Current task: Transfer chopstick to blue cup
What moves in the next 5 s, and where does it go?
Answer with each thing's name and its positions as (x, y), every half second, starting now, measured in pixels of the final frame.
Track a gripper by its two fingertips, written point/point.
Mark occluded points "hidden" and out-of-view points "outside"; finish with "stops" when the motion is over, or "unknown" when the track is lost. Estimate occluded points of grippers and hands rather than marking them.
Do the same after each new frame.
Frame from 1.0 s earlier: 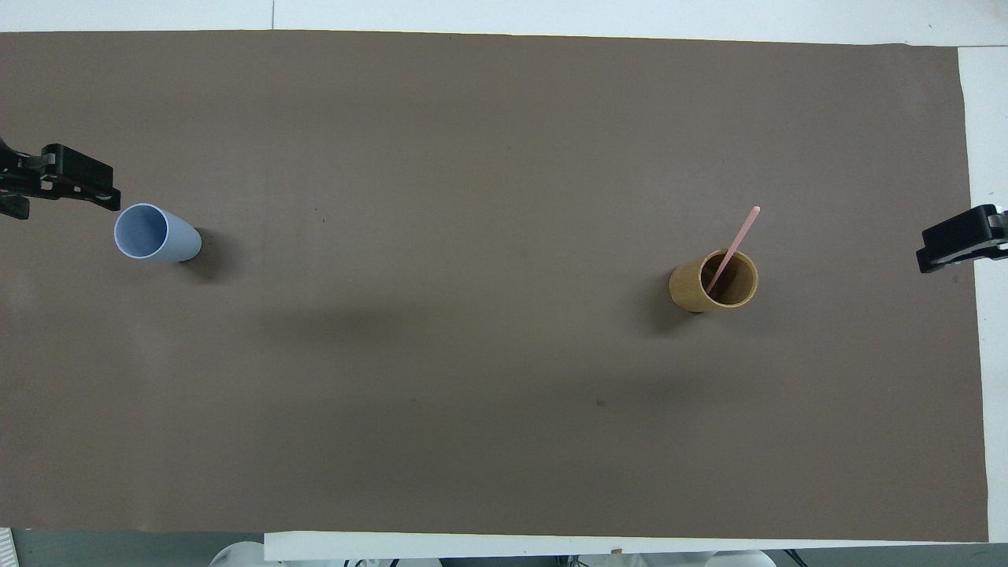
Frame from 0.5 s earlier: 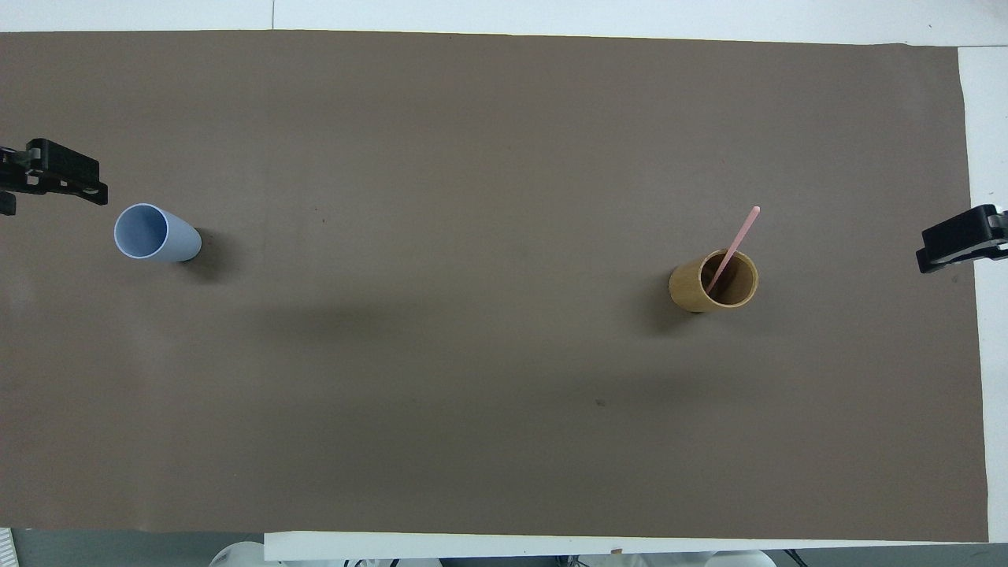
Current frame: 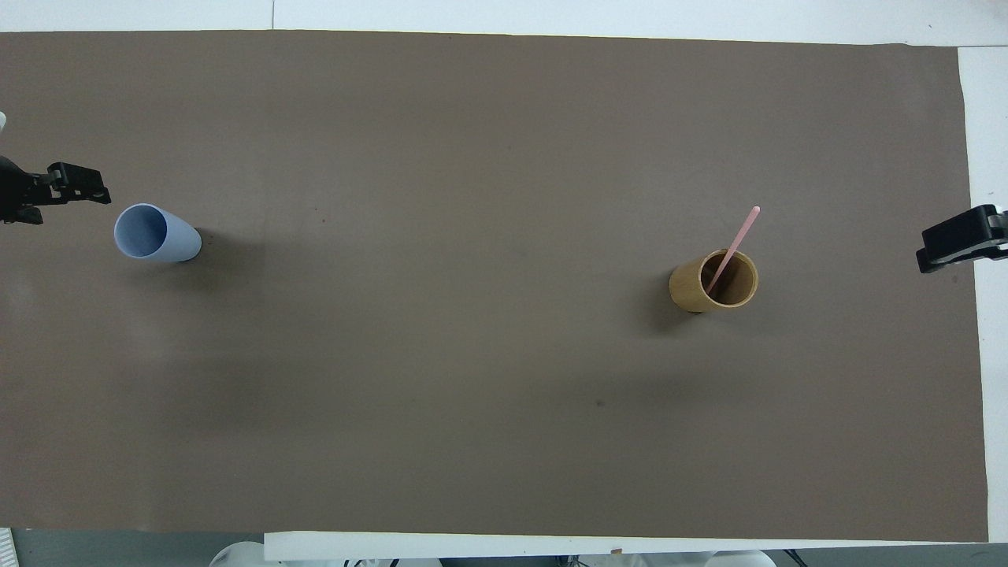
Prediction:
blue cup: (156, 235) (156, 235) (168, 229) (252, 227) (406, 238) (414, 243) stops
pink chopstick: (731, 254) (731, 254) (731, 254) (731, 254) (731, 254) (731, 254) (731, 254) (731, 254) (731, 254) (738, 252) (773, 252)
robot's left gripper: (100, 196)/(36, 215) (132, 223)/(72, 241) (125, 237)/(106, 244) (222, 212)/(219, 214) (388, 249)/(385, 250) (381, 228)/(336, 254) (221, 203)/(157, 235) (83, 205)/(5, 223) stops
robot's right gripper: outside/(927, 262) outside/(927, 262) outside/(927, 262) outside/(926, 262) (973, 248)/(885, 253) (862, 223)/(787, 230) (806, 236)/(747, 243) (782, 226)/(728, 233) (766, 222)/(727, 227) (748, 222)/(743, 223) (784, 206)/(777, 207)

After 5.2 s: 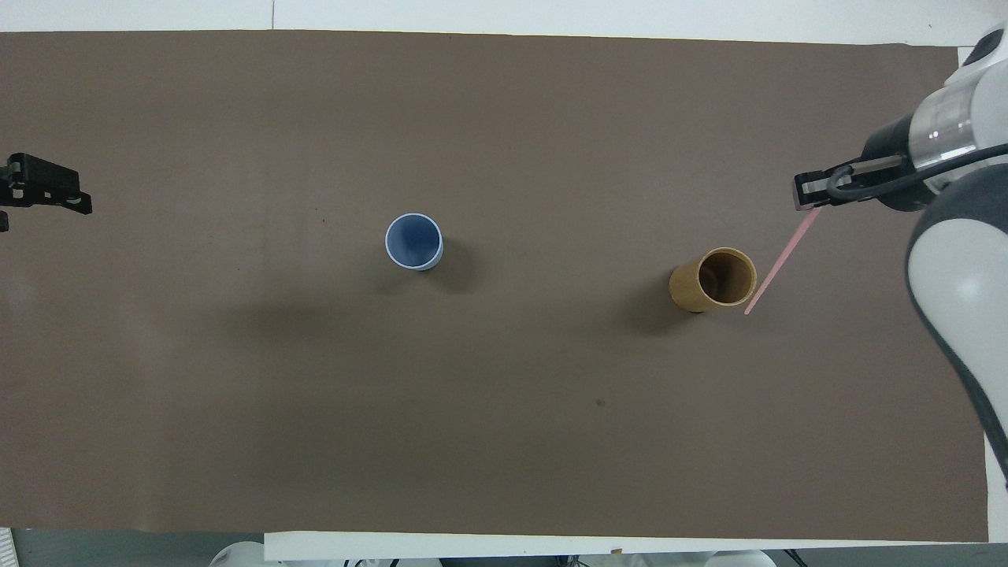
pink chopstick: (786, 252) (728, 229) (568, 210) (446, 197) hidden hidden hidden (425, 216) stops
robot's right gripper: (809, 199)/(802, 201) (743, 164)/(735, 166) (516, 181)/(508, 181) (443, 158)/(435, 158) (420, 138)/(413, 139) (413, 168)/(407, 168) (443, 158)/(397, 162) (695, 105)/(600, 94) (986, 260)/(873, 254) (996, 300)/(900, 301) (990, 295)/(892, 300)

